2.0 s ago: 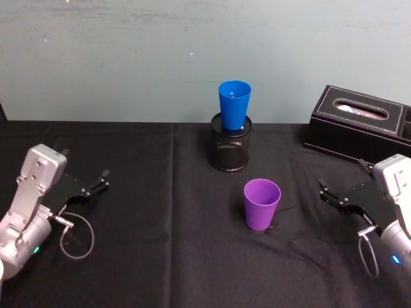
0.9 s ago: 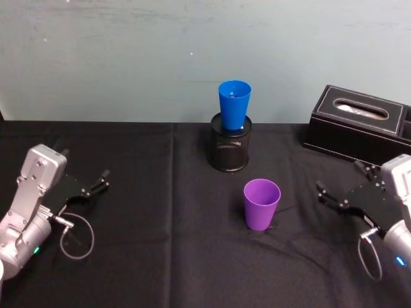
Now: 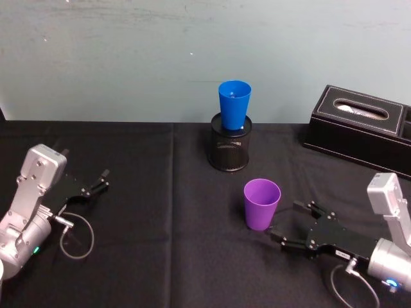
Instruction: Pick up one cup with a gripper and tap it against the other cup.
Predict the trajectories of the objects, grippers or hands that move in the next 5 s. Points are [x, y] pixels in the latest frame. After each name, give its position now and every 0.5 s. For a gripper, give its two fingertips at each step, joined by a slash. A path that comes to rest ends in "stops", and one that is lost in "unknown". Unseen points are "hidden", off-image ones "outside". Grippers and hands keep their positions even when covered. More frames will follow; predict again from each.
purple plastic cup: [262, 204] [262, 204] [261, 204] [261, 204] [261, 204] [261, 204] [261, 204] [261, 204] [262, 202] [272, 178] [275, 160]
robot's right gripper: [273, 236]/[294, 208] [255, 221]/[278, 194] [243, 212]/[266, 187] [244, 211]/[266, 187] [246, 208]/[263, 190] [246, 208]/[263, 190] [246, 208]/[263, 190] [246, 208]/[263, 190] [247, 206]/[264, 187] [255, 182]/[273, 162] [258, 165]/[275, 143]

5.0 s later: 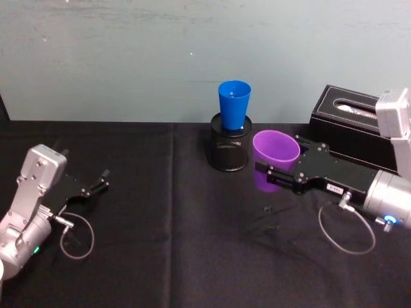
purple plastic cup: [275, 160] [271, 155] [272, 155] [272, 155] [272, 155] [272, 155] [272, 155] [264, 152] [253, 140] [246, 123] [243, 109]
robot's right gripper: [258, 165]/[275, 143] [254, 159]/[272, 137] [255, 160]/[272, 138] [255, 160]/[272, 138] [255, 160]/[272, 138] [255, 160]/[272, 138] [255, 160]/[272, 138] [246, 158]/[264, 137] [236, 142]/[254, 123] [229, 124]/[248, 108] [227, 107]/[247, 92]

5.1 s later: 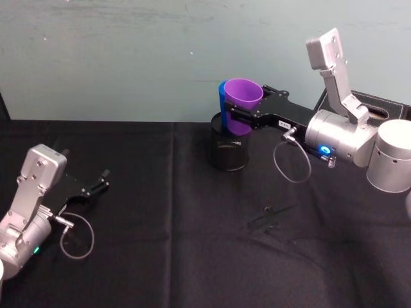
purple plastic cup: [243, 106] [240, 101] [239, 98] [240, 97] [241, 97] [241, 97] [241, 97] [241, 97] [242, 101] [244, 109] [246, 115]
robot's right gripper: [226, 106]/[246, 91] [224, 100]/[244, 87] [222, 96]/[243, 83] [225, 96]/[246, 83] [225, 97]/[245, 83] [225, 97]/[245, 83] [225, 97]/[245, 83] [225, 97]/[245, 83] [226, 100]/[246, 87] [226, 109]/[246, 95] [229, 116]/[249, 101]

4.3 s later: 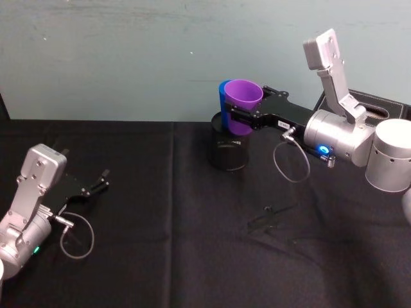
purple plastic cup: [243, 107] [245, 113] [247, 119] [250, 125] [249, 139] [247, 161] [245, 185] [243, 195] [241, 202] [243, 204] [243, 205]
robot's right gripper: [227, 107]/[247, 93] [227, 113]/[247, 98] [232, 119]/[251, 103] [233, 127]/[252, 109] [232, 143]/[250, 124] [229, 164]/[246, 143] [230, 191]/[247, 170] [228, 201]/[245, 181] [227, 208]/[242, 188] [225, 210]/[245, 185] [224, 211]/[246, 184]

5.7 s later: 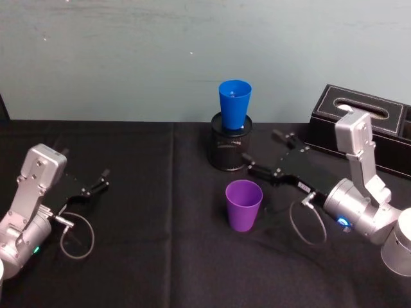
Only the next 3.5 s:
robot's right gripper: [244, 158]/[274, 135] [285, 157]/[319, 141] [281, 165]/[314, 149] stops

